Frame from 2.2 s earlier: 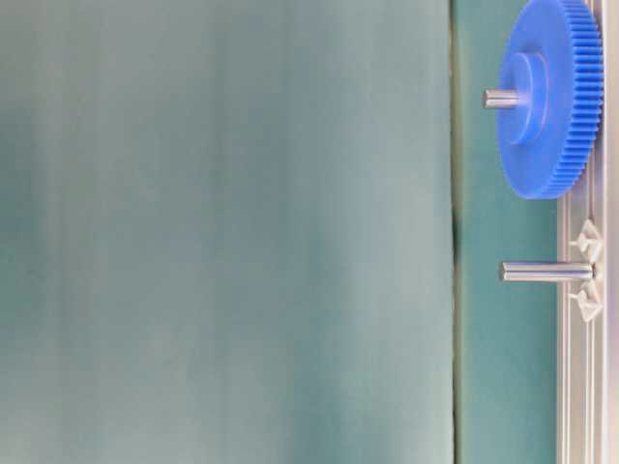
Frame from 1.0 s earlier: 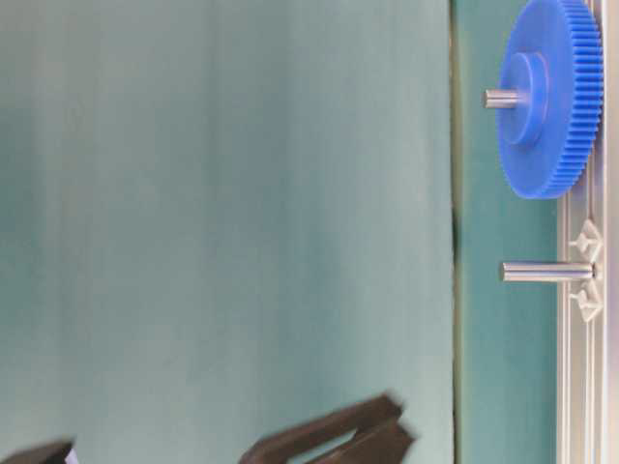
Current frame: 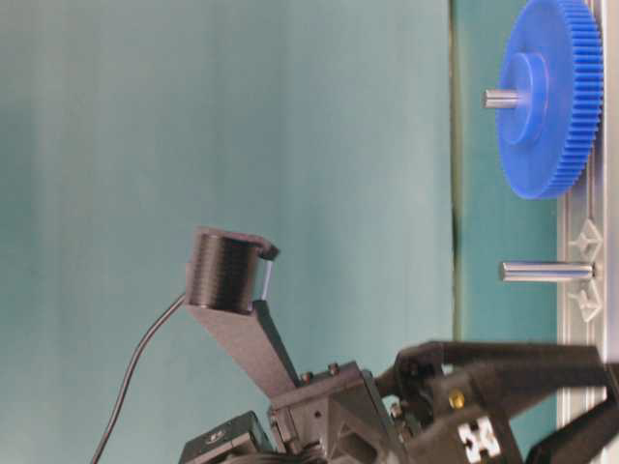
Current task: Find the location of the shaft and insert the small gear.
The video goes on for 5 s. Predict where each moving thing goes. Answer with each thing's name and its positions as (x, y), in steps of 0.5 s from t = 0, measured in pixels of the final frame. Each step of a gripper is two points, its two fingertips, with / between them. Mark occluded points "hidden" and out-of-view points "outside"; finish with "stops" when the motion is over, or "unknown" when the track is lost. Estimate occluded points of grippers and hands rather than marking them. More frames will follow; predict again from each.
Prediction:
small blue gear: hidden hidden hidden hidden hidden hidden (617, 398) (533, 351) (484, 298) (500, 260) (508, 243)
black robot gripper: (617, 385)/(598, 356) (617, 365)/(586, 338) outside outside outside outside (617, 398)/(617, 369) (531, 352)/(517, 329) (483, 297)/(458, 281) (499, 256)/(474, 244) (506, 233)/(482, 223)

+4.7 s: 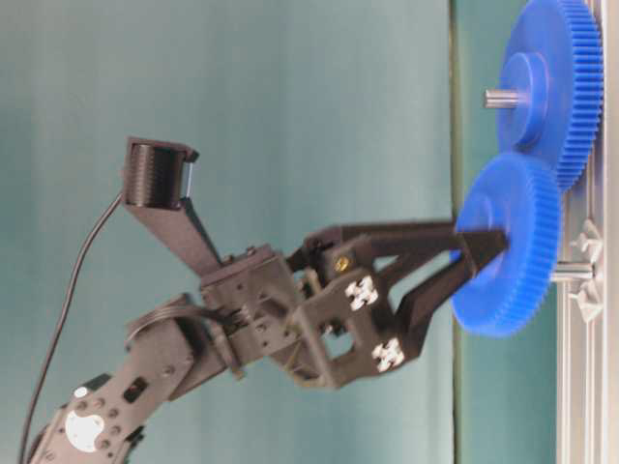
small blue gear: (506, 245) (509, 242) (502, 255) (497, 270) (497, 271) (496, 271) (520, 272) (550, 272) (569, 272) stops
black robot gripper: (506, 239)/(481, 229) (507, 228)/(483, 218) (497, 248)/(473, 238) (494, 266)/(470, 253) (495, 266)/(470, 253) (494, 266)/(470, 255) (473, 304)/(448, 291) (446, 353)/(420, 338) (406, 385)/(382, 366) (344, 390)/(329, 365) (296, 396)/(287, 365)

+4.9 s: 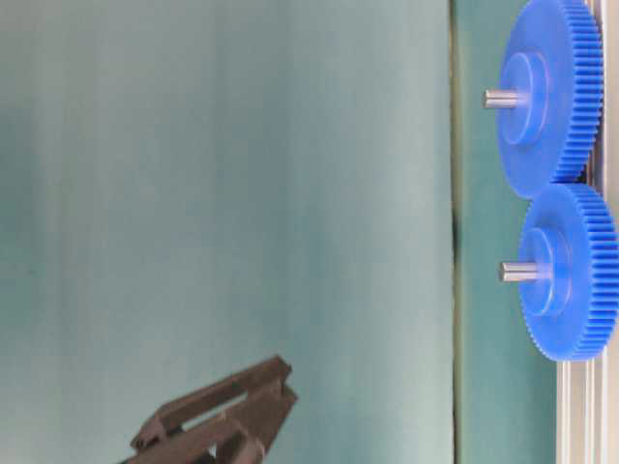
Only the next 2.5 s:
black robot gripper: (293, 393)/(285, 363) (308, 407)/(297, 373) (315, 411)/(303, 377) (337, 422)/(322, 387) (336, 416)/(328, 385) (343, 418)/(336, 387)

